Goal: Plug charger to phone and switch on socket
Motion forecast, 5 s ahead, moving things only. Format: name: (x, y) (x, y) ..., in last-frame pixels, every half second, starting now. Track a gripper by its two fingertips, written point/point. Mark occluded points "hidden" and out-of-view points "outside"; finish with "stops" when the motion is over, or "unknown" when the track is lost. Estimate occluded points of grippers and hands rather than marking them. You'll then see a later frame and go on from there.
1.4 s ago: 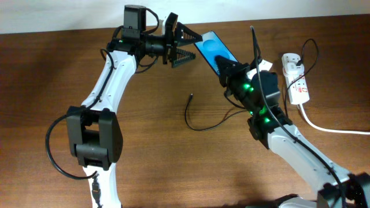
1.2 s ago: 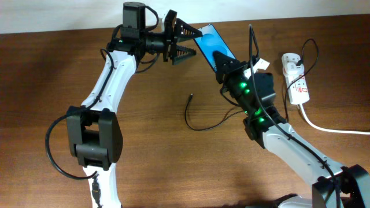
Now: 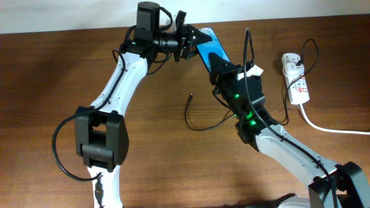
blue-screen smartphone: (212, 51) (212, 51) (211, 52) (211, 52) (202, 48) (189, 53) (167, 50) (154, 48) (154, 49) (144, 47) (133, 46)
robot's left gripper: (207, 45)/(210, 38) (208, 42)/(209, 40) (208, 41)/(209, 41) (208, 41)/(208, 41) (200, 38)/(200, 38) (184, 44)/(184, 43) (163, 40)/(163, 40) (153, 39)/(153, 38) (153, 39)/(153, 39) (147, 38)/(147, 38) (129, 36)/(129, 36)
robot's right gripper: (211, 56)/(211, 56) (211, 56)/(211, 57) (211, 56)/(211, 57) (212, 53)/(210, 59) (212, 52)/(209, 64) (210, 58)/(208, 74) (198, 72)/(205, 87) (187, 89)/(198, 94) (193, 96)/(207, 99) (200, 85)/(213, 88) (191, 96)/(203, 98)

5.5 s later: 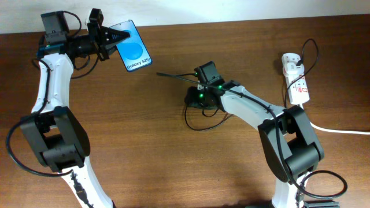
blue-screen smartphone: (131, 46) (131, 46) (131, 46) (131, 46) (131, 46) (131, 46) (133, 46) (147, 49) (163, 52) (170, 55) (173, 55)
black charging cable: (257, 110) (257, 110) (257, 110) (257, 110) (256, 110) (253, 108) (253, 104) (253, 103) (251, 103) (247, 102) (246, 102)
robot's left gripper: (129, 36)/(129, 36) (129, 36)/(129, 36) (129, 36)/(129, 36) (129, 36)/(129, 36) (129, 36)/(129, 36) (129, 36)/(129, 36) (130, 36)/(130, 36) (145, 38)/(145, 38) (163, 42)/(163, 41) (169, 43)/(169, 43) (174, 44)/(174, 44)
robot's right gripper: (185, 100)/(196, 101) (186, 98)/(192, 99) (184, 101)/(190, 101) (188, 100)/(193, 101) (184, 103)/(184, 103) (179, 97)/(179, 97) (180, 91)/(181, 91) (200, 95)/(200, 95) (191, 95)/(191, 95) (180, 99)/(180, 99) (181, 93)/(182, 93)

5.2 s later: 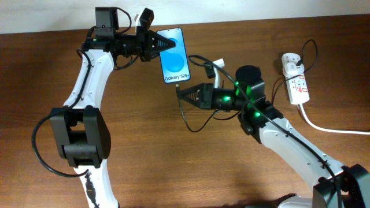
robot's left gripper: (174, 44)/(174, 44) (174, 44)/(174, 44) (174, 44)/(174, 44) (174, 44)/(174, 44) (174, 44)/(174, 44) (175, 44)/(175, 44) (175, 44)/(175, 44) (177, 45)/(177, 45) (178, 46)/(178, 46) (178, 46)/(178, 46) (183, 48)/(183, 47)
robot's right gripper: (179, 94)/(179, 94) (178, 93)/(178, 93) (179, 92)/(179, 92) (180, 91)/(181, 91) (180, 91)/(181, 91) (180, 91)/(180, 91) (183, 90)/(183, 90) (183, 90)/(183, 90) (184, 90)/(184, 90) (184, 90)/(184, 90) (185, 87)/(188, 88)

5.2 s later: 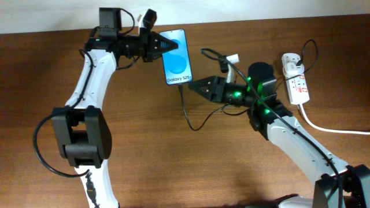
blue-screen smartphone: (176, 57) (174, 72) (171, 86) (171, 93) (171, 100) (169, 101) (167, 102) stops
black charging cable: (247, 102) (247, 104) (246, 106) (248, 108) stops
robot's left gripper: (176, 45)/(176, 45) (174, 59)/(174, 59) (170, 77)/(170, 77) (168, 87)/(168, 86) (170, 93)/(171, 93) (166, 97)/(172, 92) (155, 99)/(164, 94) (148, 99)/(158, 95) (133, 69)/(148, 66) (123, 72)/(151, 65) (123, 72)/(151, 65)
robot's right gripper: (191, 84)/(195, 86) (197, 90)/(201, 92) (197, 94)/(202, 96) (197, 96)/(202, 98) (197, 96)/(202, 98) (197, 96)/(202, 98) (197, 96)/(202, 98) (197, 96)/(203, 98) (199, 98)/(204, 100) (213, 107)/(223, 107) (247, 102)/(258, 105)

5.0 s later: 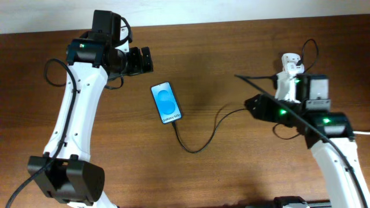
robot's right gripper: (247, 102)/(258, 105) (299, 86)/(299, 86) (327, 78)/(327, 78) (328, 73)/(328, 73) (322, 73)/(322, 73) (308, 76)/(308, 76) (302, 75)/(302, 75) stops

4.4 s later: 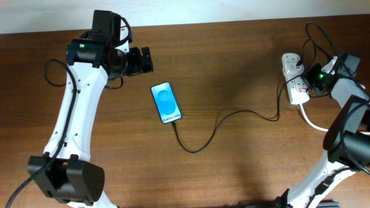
robot's right gripper: (300, 75)/(300, 75) (300, 76)/(300, 76) (299, 77)/(299, 77) (305, 82)/(305, 82) (316, 62)/(317, 62) (263, 78)/(280, 77) (258, 89)/(284, 89) (259, 87)/(287, 80) (252, 110)/(283, 98) (251, 124)/(282, 113) (250, 129)/(280, 118)

